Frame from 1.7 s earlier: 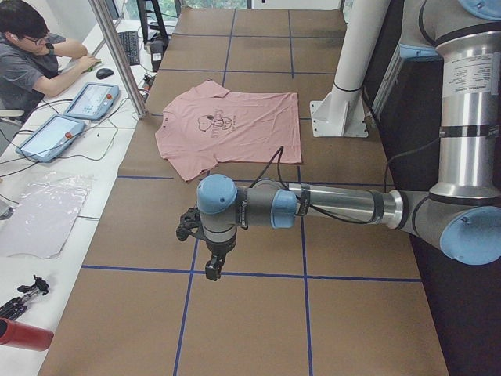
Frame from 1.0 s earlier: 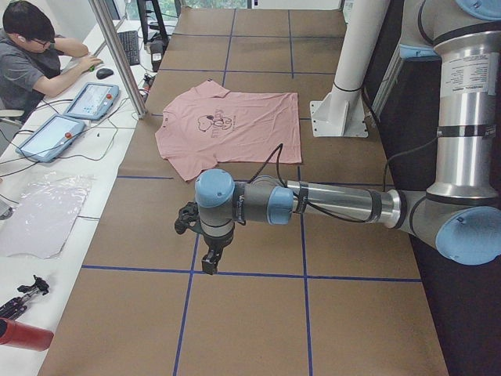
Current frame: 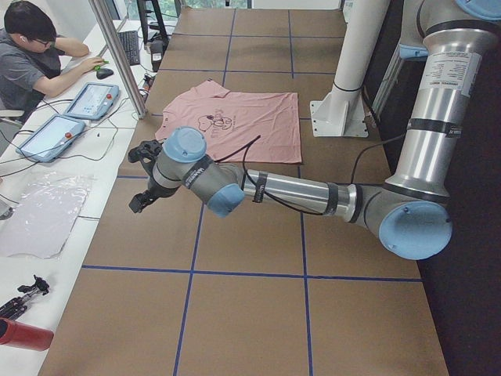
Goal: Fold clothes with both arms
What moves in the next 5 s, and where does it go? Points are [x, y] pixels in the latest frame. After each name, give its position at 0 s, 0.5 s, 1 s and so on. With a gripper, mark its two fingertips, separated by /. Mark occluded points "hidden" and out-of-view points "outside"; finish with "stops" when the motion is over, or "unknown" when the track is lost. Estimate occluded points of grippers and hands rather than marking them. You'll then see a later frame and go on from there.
robot's left gripper: [140, 210]/[166, 195] [149, 176]/[169, 161] [164, 166]/[181, 151] stops
robot's right gripper: [227, 7]/[223, 1] [215, 19]/[213, 14] [202, 53]/[204, 47] [206, 74]/[207, 67] [207, 79]/[208, 73] [208, 82]/[209, 77] [209, 84]/[210, 80] [207, 82]/[207, 82] [202, 86]/[202, 86] [204, 96]/[204, 96] [201, 99]/[204, 91]

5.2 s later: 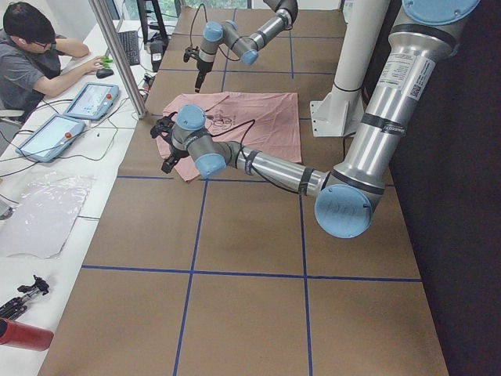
robot's left gripper: [169, 170]/[183, 154] [179, 169]/[187, 154] [181, 175]/[184, 165] [182, 180]/[185, 171] [184, 181]/[187, 172] [186, 181]/[188, 175] [187, 174]/[187, 174] [186, 148]/[186, 147] [196, 132]/[196, 132] [198, 135]/[201, 126] [211, 133]/[217, 119]
robot's right gripper: [197, 92]/[201, 83] [197, 65]/[198, 56] [203, 54]/[202, 46] [203, 54]/[203, 46] [203, 54]/[203, 46] [204, 54]/[203, 46] [204, 54]/[203, 46] [204, 54]/[203, 46] [204, 54]/[204, 46] [205, 55]/[205, 48] [228, 67]/[229, 60]

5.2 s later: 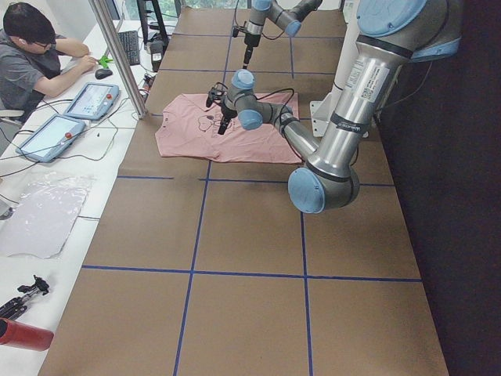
robot's left gripper: [220, 134]/[226, 119] [255, 141]/[256, 125] [285, 156]/[283, 144] [295, 165]/[293, 154] [299, 164]/[298, 156] [299, 158]/[299, 158] [300, 154]/[299, 154] stops
robot's right gripper: [244, 70]/[246, 64] [275, 77]/[278, 71] [288, 82]/[291, 77] [289, 82]/[292, 77] [289, 82]/[292, 77] [290, 82]/[292, 77] [291, 89]/[294, 85] [291, 94]/[293, 90] [290, 96]/[293, 91] stops

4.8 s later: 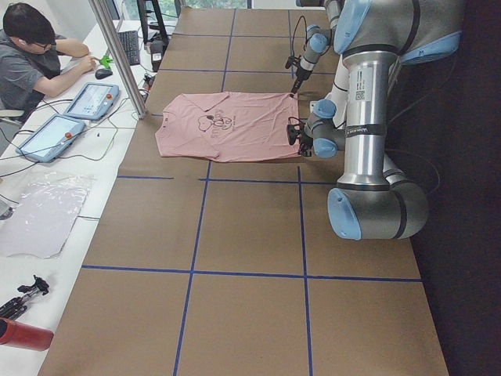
robot's left gripper: [300, 154]/[300, 153] [299, 153]/[299, 153] [303, 141]/[302, 141] [314, 103]/[314, 103] [297, 97]/[297, 97] [257, 115]/[257, 115] [229, 127]/[229, 127] [215, 146]/[215, 146] [210, 159]/[211, 154] [212, 154]/[217, 140] [238, 155]/[241, 139]
robot's right gripper: [291, 97]/[293, 93] [293, 96]/[293, 95] [293, 89]/[293, 89] [298, 59]/[298, 59] [289, 54]/[289, 54] [255, 71]/[255, 71] [234, 76]/[234, 75] [218, 85]/[218, 85] [210, 94]/[213, 89] [207, 89]/[211, 79] [209, 83]/[213, 74]

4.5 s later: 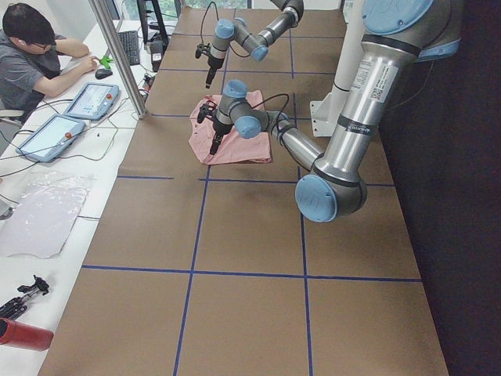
pink t-shirt: [232, 129] [232, 129] [232, 129] [232, 129] [232, 129] [232, 129] [232, 129] [232, 129] [231, 130] [222, 135] [213, 140]
robot's left gripper: [212, 154]/[218, 140] [239, 155]/[242, 139] [259, 160]/[259, 148] [266, 161]/[265, 150] [269, 157]/[268, 150] [269, 158]/[269, 152] [269, 160]/[269, 154] [269, 160]/[269, 156] [268, 158]/[268, 157] [251, 164]/[251, 163] [200, 174]/[200, 174]

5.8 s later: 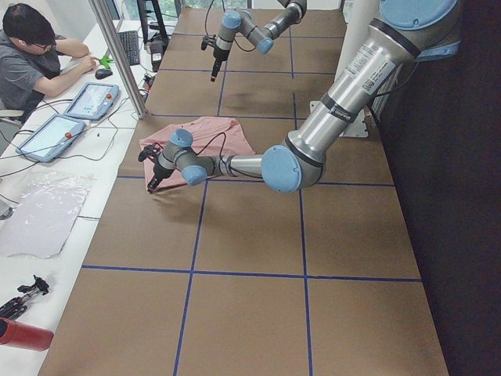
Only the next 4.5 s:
pink t-shirt: [196, 150] [196, 150] [196, 150] [196, 150] [196, 150] [197, 150] [198, 149] [214, 137] [229, 129] [241, 126]
robot's left gripper: [151, 191]/[153, 189] [152, 191]/[164, 178] [154, 189]/[166, 176] [154, 189]/[166, 175] [155, 190]/[167, 176] [156, 190]/[168, 177] [156, 191]/[168, 177] [156, 189]/[168, 176] [157, 186]/[169, 172] [166, 174]/[176, 159]
robot's right gripper: [212, 82]/[216, 73] [213, 93]/[219, 86] [217, 112]/[224, 105] [222, 122]/[228, 115] [225, 124]/[229, 117] [226, 123]/[228, 119] [227, 121]/[227, 120] [233, 109]/[233, 109] [259, 101]/[259, 100] [277, 103]/[277, 103]

